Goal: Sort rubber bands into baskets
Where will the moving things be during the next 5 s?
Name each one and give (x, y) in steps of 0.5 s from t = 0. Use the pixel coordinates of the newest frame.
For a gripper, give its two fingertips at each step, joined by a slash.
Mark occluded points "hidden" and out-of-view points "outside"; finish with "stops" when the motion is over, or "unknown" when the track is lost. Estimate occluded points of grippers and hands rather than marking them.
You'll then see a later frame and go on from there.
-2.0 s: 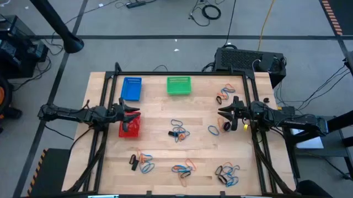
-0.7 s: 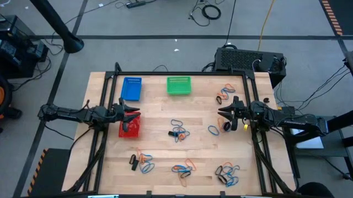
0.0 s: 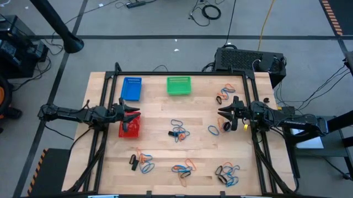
robot's left gripper: (140, 110)/(141, 114) (140, 110)/(141, 114) (140, 110)/(141, 114) (140, 110)/(141, 114) (140, 111)/(140, 114) (142, 112)/(142, 115) (153, 112)/(154, 116) (169, 126)/(169, 130) (177, 124)/(178, 128) (179, 124)/(180, 130) (178, 125)/(180, 132)
robot's right gripper: (217, 113)/(218, 110) (217, 113)/(218, 110) (217, 113)/(218, 110) (217, 113)/(218, 110) (218, 111)/(218, 108) (223, 114)/(222, 111) (204, 119)/(204, 115) (190, 133)/(190, 130) (187, 134)/(186, 131) stops

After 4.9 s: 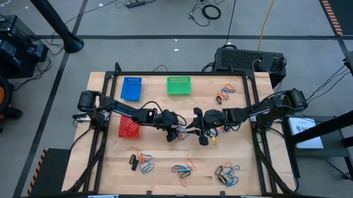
blue rubber band: (177, 136) (177, 136) (177, 135) (166, 122) hidden (134, 94) stops
robot's left gripper: (177, 124)/(180, 131) (178, 126)/(180, 133) (181, 129)/(181, 130) (167, 118)/(167, 119) (140, 89)/(140, 89) (130, 84)/(130, 84) (130, 83)/(132, 85) (129, 85)/(133, 88) (151, 117)/(152, 121) (153, 145)/(153, 150) (153, 153)/(152, 158)
robot's right gripper: (186, 133)/(185, 129) (186, 133)/(185, 129) (186, 133)/(185, 129) (186, 133)/(186, 129) (185, 129)/(185, 125) (185, 119)/(184, 115) (185, 121)/(185, 118) (186, 135)/(185, 131) (186, 141)/(186, 137) (188, 140)/(187, 137) (188, 131)/(187, 128)

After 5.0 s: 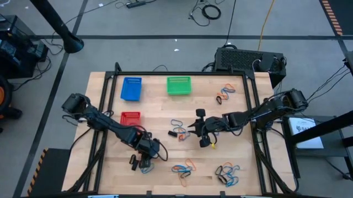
blue rubber band: hidden hidden hidden (148, 151) hidden (134, 93) (132, 90) (132, 91) hidden (132, 91) (132, 91)
robot's left gripper: (153, 153)/(152, 158) (151, 154)/(150, 158) (152, 156)/(152, 158) (156, 135)/(156, 136) (142, 101)/(142, 101) (129, 83)/(129, 83) (131, 80)/(131, 80) (130, 80)/(132, 83) (148, 88)/(149, 91) (168, 112)/(168, 116) (172, 126)/(171, 130)
robot's right gripper: (188, 131)/(187, 128) (186, 132)/(186, 129) (188, 139)/(188, 135) (189, 139)/(189, 135) (191, 139)/(191, 135) (190, 136)/(189, 132) (198, 116)/(198, 113) (203, 124)/(204, 121) (203, 130)/(204, 128) (207, 134)/(209, 132) (201, 136)/(202, 133)

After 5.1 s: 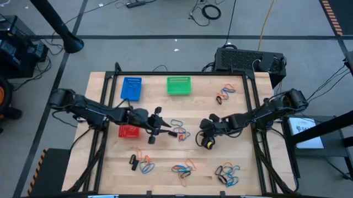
robot's left gripper: (172, 127)/(171, 131) (173, 125)/(173, 129) (173, 124)/(173, 128) (180, 124)/(180, 128) (180, 121)/(181, 125) (177, 119)/(178, 122) (177, 118)/(177, 121) (178, 118)/(178, 121) (176, 118)/(176, 121) (178, 117)/(178, 120) (177, 114)/(177, 114)
robot's right gripper: (199, 134)/(200, 131) (189, 132)/(189, 129) (188, 132)/(188, 131) (181, 126)/(181, 125) (181, 125)/(181, 125) (185, 132)/(185, 132) (188, 135)/(188, 134) (189, 137)/(189, 133) (189, 137)/(189, 133) (189, 137)/(190, 133) (192, 137)/(192, 133)

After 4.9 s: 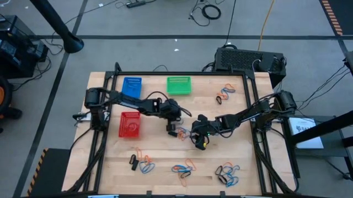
blue rubber band: (178, 121) (156, 107) (137, 97) (132, 95) (131, 95) hidden (131, 95) stops
robot's left gripper: (179, 116)/(179, 117) (150, 94)/(150, 95) (131, 83)/(132, 83) (128, 84)/(130, 86) (133, 87)/(136, 90) (172, 107)/(172, 112) (193, 130)/(192, 135) (209, 132)/(208, 137) (195, 139)/(193, 143) (182, 140)/(180, 145) (179, 139)/(178, 144)
robot's right gripper: (190, 137)/(191, 133) (196, 137)/(197, 133) (196, 138)/(197, 134) (196, 139)/(197, 135) (197, 142)/(197, 138) (198, 146)/(198, 142) (208, 139)/(210, 135) (215, 137)/(217, 133) (228, 171)/(230, 167) (235, 178)/(239, 175) (240, 184)/(243, 181)

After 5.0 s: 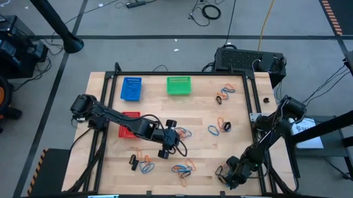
blue rubber band: (232, 182) (231, 182) (228, 177) (217, 163) (213, 157) (212, 155) (211, 154) (209, 153) (209, 154) hidden hidden
blue rubber band: hidden hidden hidden (215, 162) (213, 160) (212, 158) (211, 157) (210, 155) (208, 159) (208, 162) (208, 165)
robot's left gripper: (179, 139)/(178, 144) (180, 139)/(179, 144) (181, 139)/(180, 144) (195, 153)/(193, 158) (207, 152)/(206, 157) (208, 149)/(208, 155) (210, 149)/(209, 154) (210, 147)/(210, 152) (210, 150)/(210, 150) (210, 151)/(210, 151) (201, 139)/(201, 139)
robot's right gripper: (240, 184)/(243, 181) (239, 181)/(239, 181) (230, 171)/(230, 171) (217, 160)/(217, 160) (213, 151)/(213, 151) (212, 151)/(212, 151) (212, 151)/(212, 151) (209, 149)/(209, 149) (210, 152)/(210, 152) (213, 155)/(213, 155) (215, 160)/(215, 160)

